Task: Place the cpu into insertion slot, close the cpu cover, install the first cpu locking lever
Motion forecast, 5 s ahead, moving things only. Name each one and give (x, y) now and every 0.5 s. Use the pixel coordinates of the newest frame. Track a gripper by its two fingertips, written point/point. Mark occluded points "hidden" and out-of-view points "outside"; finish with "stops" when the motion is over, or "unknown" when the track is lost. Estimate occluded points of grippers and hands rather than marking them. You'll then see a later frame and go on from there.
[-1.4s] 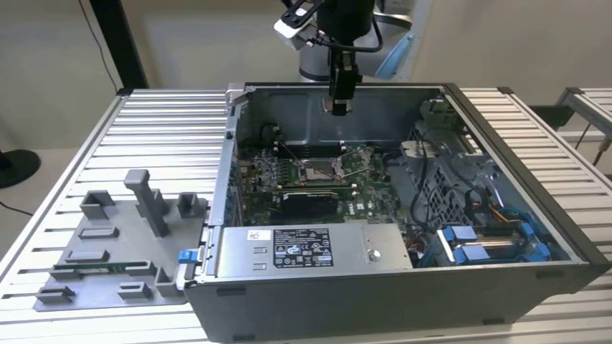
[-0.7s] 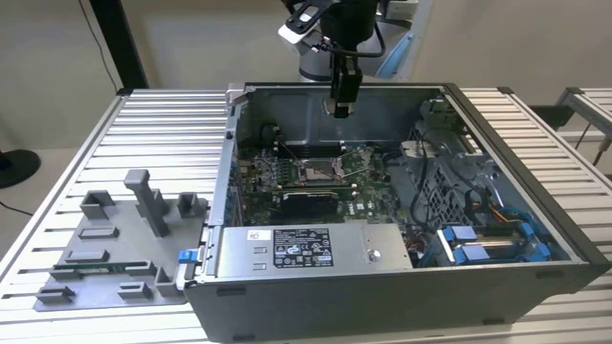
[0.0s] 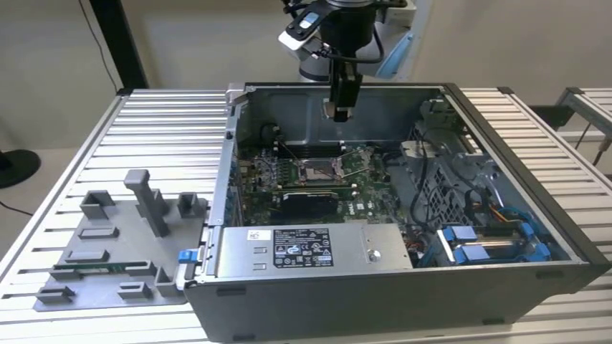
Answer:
square metallic CPU chip: (338, 111) (337, 113) (337, 115) (337, 116) (336, 120) (336, 124) (335, 128) (334, 131) (334, 134) (333, 137) (332, 140)
gripper: (338, 113)/(338, 113) (337, 116)/(337, 116) (337, 116)/(337, 116) (337, 118)/(337, 118) (336, 122)/(336, 122) (335, 126)/(335, 126) (334, 129)/(334, 129) (334, 133)/(334, 133) (333, 136)/(333, 136) (332, 139)/(332, 139) (332, 142)/(332, 142)

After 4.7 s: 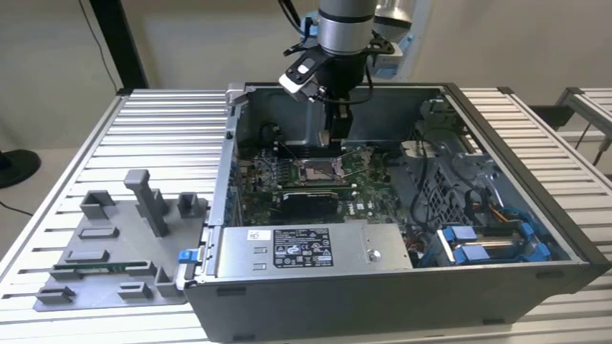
square metallic CPU chip: (333, 139) (332, 142) (330, 144) (329, 145) (327, 147) (325, 149) (324, 152) (323, 155) stops
gripper: (332, 140)/(332, 140) (332, 143)/(332, 143) (331, 144)/(331, 144) (329, 146)/(329, 146) (327, 147)/(327, 147) (325, 151)/(325, 151) (324, 154)/(324, 154) (324, 156)/(324, 156) (322, 158)/(322, 158) stops

